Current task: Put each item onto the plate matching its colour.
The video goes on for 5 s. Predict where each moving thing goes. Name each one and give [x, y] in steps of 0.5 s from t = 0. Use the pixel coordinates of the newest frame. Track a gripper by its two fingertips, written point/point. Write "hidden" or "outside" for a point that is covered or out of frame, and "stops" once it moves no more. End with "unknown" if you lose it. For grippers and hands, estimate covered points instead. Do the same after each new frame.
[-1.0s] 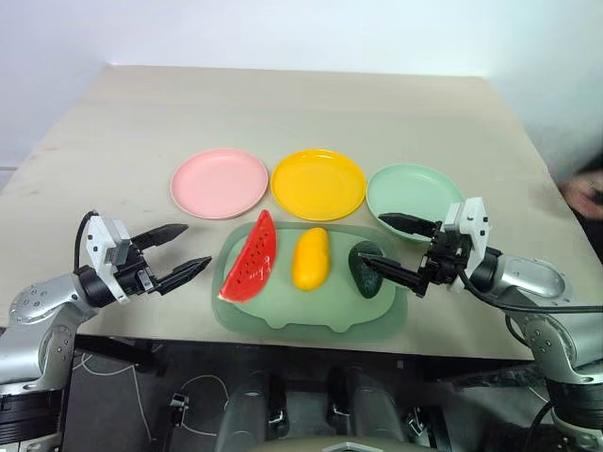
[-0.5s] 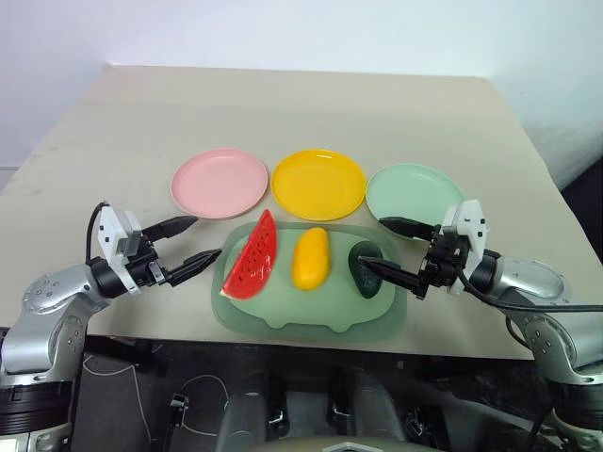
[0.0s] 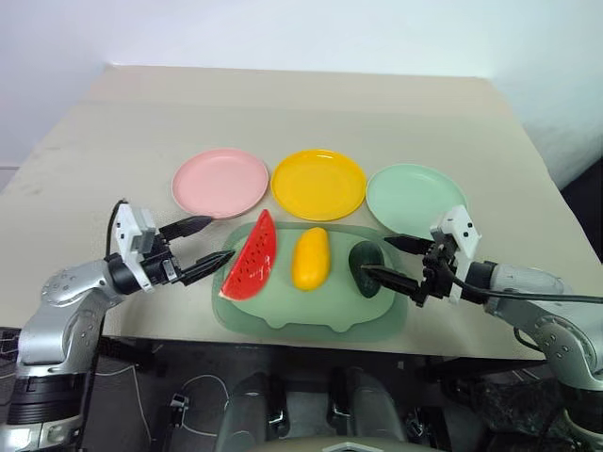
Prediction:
dark green avocado: [366, 267] [366, 267] [367, 253] [398, 179] [414, 194] stops
yellow mango: [310, 258] [310, 258] [310, 258] [310, 258] [310, 258] [310, 258] [310, 258] [310, 258] [313, 227] [323, 190] [314, 182]
left gripper: [213, 218]/[236, 250] [224, 213]/[244, 246] [220, 218]/[241, 250] [211, 220]/[234, 252] [206, 224]/[231, 256] [204, 221]/[228, 253] [204, 220]/[227, 251] [210, 221]/[233, 253] [210, 221]/[233, 253] [210, 221]/[234, 253] [205, 224]/[229, 256]
right gripper: [383, 238]/[360, 266] [382, 248]/[360, 271] [378, 245]/[360, 262] [400, 178]/[384, 193] [416, 191]/[399, 205] [428, 184]/[397, 202] [341, 218]/[315, 232] [316, 238]/[294, 246] [315, 216]/[297, 224] [323, 183]/[307, 189] [321, 170]/[302, 180]

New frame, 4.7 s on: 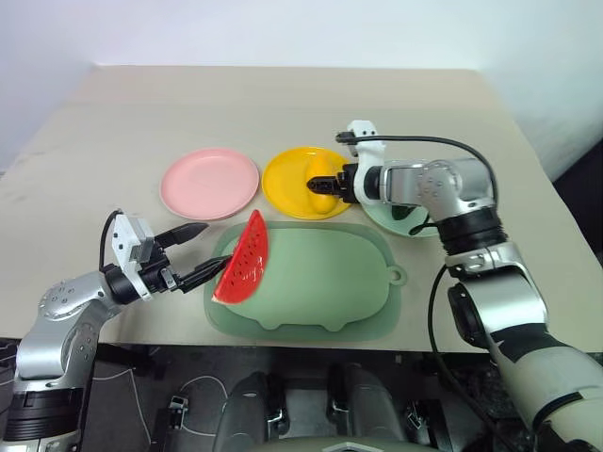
yellow mango: [321, 184] [310, 182] [301, 180] [303, 179] [306, 180] stops
red watermelon slice: [244, 262] [242, 261] [241, 261] [243, 260] [246, 259] [251, 259] [249, 266] [239, 251] [220, 195] [220, 186] [220, 177]
left gripper: [209, 224]/[233, 255] [202, 224]/[226, 256] [197, 223]/[221, 256] [201, 219]/[226, 252] [218, 222]/[246, 251] [235, 227]/[269, 247] [232, 242]/[262, 260] [229, 240]/[254, 255] [206, 187]/[233, 198] [200, 169]/[232, 182] [195, 150]/[230, 165]
right gripper: [321, 178]/[306, 184] [320, 165]/[299, 177] [322, 166]/[298, 188] [333, 210]/[313, 247] [334, 207]/[315, 244] [340, 209]/[321, 246] [343, 207]/[323, 243] [344, 204]/[323, 239] [344, 200]/[321, 234] stops

